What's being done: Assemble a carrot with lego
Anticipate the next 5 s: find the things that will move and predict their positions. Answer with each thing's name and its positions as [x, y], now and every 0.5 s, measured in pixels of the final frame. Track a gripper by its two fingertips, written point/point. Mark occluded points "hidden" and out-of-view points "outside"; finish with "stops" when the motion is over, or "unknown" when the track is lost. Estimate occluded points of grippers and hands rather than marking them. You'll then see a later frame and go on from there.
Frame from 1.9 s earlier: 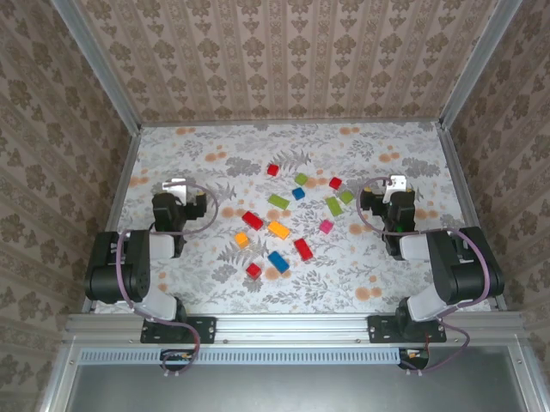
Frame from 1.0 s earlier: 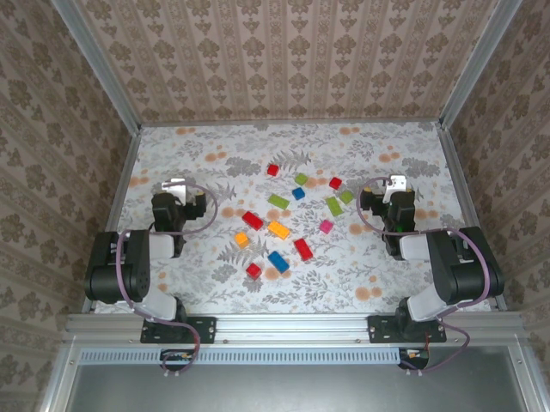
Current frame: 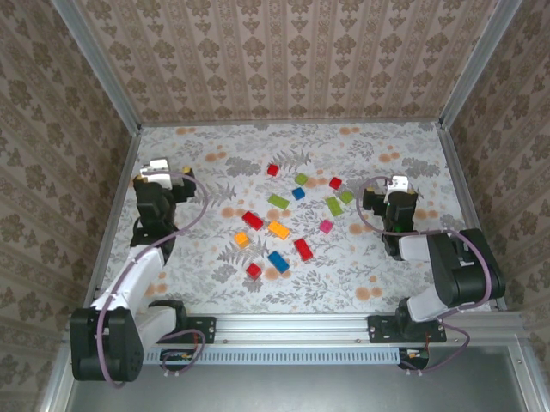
long orange brick: [278, 229] [278, 229] [278, 229] [278, 229] [278, 229] hidden [278, 229] [278, 229] [278, 229] [280, 238] [268, 257]
robot's left gripper: [149, 174]/[183, 170] [160, 175]/[190, 169] [143, 190]/[173, 177] [156, 207]/[184, 195] stops
robot's right gripper: [372, 190]/[403, 192] [378, 151]/[407, 158] [292, 192]/[316, 180] [282, 220]/[296, 201] [277, 232]/[288, 214] [279, 240]/[288, 224] [275, 238]/[284, 223] [276, 239]/[283, 227] [275, 238]/[281, 229] [280, 241]/[286, 234] [271, 271]/[277, 263]

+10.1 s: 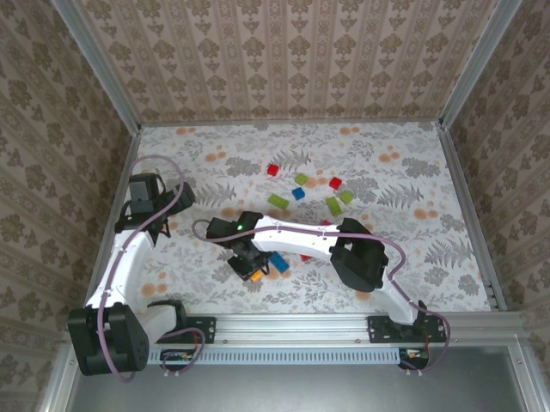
long orange brick: [253, 270] [261, 270] [268, 271] stops
robot's right gripper: [250, 277]/[257, 271] [258, 275]/[264, 268] [266, 276]/[273, 268] [266, 277]/[274, 268] [261, 281]/[275, 265] [286, 251]/[303, 237] [295, 249]/[312, 239] [296, 252]/[312, 242] [296, 254]/[310, 246] stops

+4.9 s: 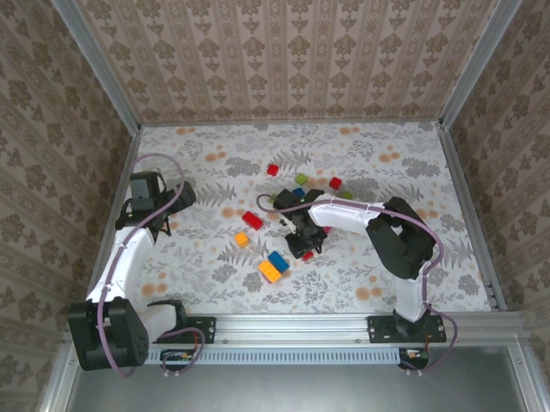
long red brick: [302, 249] [284, 255] [275, 264] [273, 267] [271, 269] stops
robot's right gripper: [300, 254]/[309, 249] [282, 261]/[290, 254] [271, 268]/[279, 261] [269, 273]/[277, 266] [268, 274]/[275, 267] [267, 276]/[274, 269] stops

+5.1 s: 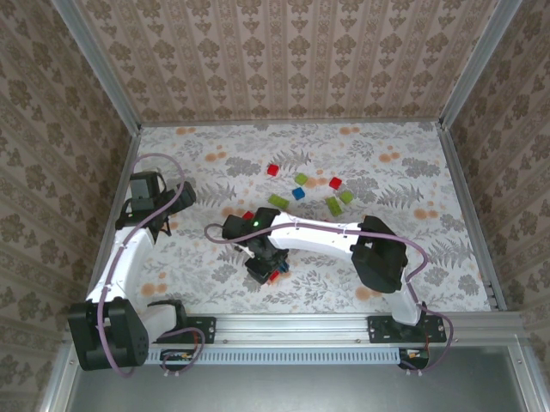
robot's right gripper: [264, 278]/[274, 267] [263, 271]/[278, 254] [303, 231]/[322, 221] [316, 231]/[332, 222] [318, 232]/[333, 223] [318, 231]/[331, 224] [319, 230]/[328, 225] [318, 231]/[328, 226] [319, 231]/[327, 226] [304, 240]/[312, 235] [274, 262]/[282, 255]

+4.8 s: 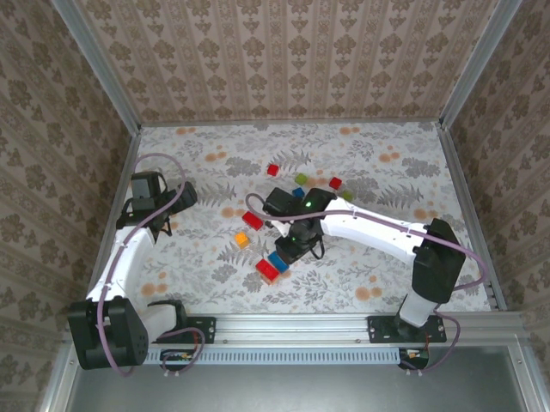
long orange brick: [268, 273] [268, 273] [268, 273] [268, 273] [268, 273] [268, 273] [268, 273] [276, 259] [286, 242] [284, 253] [284, 257]
long red brick: [267, 270] [267, 270] [267, 270] [267, 270] [267, 270] [267, 270] [268, 270] [276, 256] [286, 239] [284, 250] [285, 255]
long blue brick: [278, 262] [278, 262] [278, 262] [278, 262] [278, 262] [278, 262] [278, 262] [282, 257] [289, 250] stops
robot's right gripper: [288, 258]/[295, 252] [267, 267]/[274, 260] [265, 269]/[272, 262] [264, 270]/[271, 263] [264, 271]/[271, 265] [264, 273]/[271, 266] [263, 273]/[270, 266] [269, 262]/[276, 255] [284, 232]/[292, 227] [277, 244]/[284, 238] [280, 256]/[286, 250]

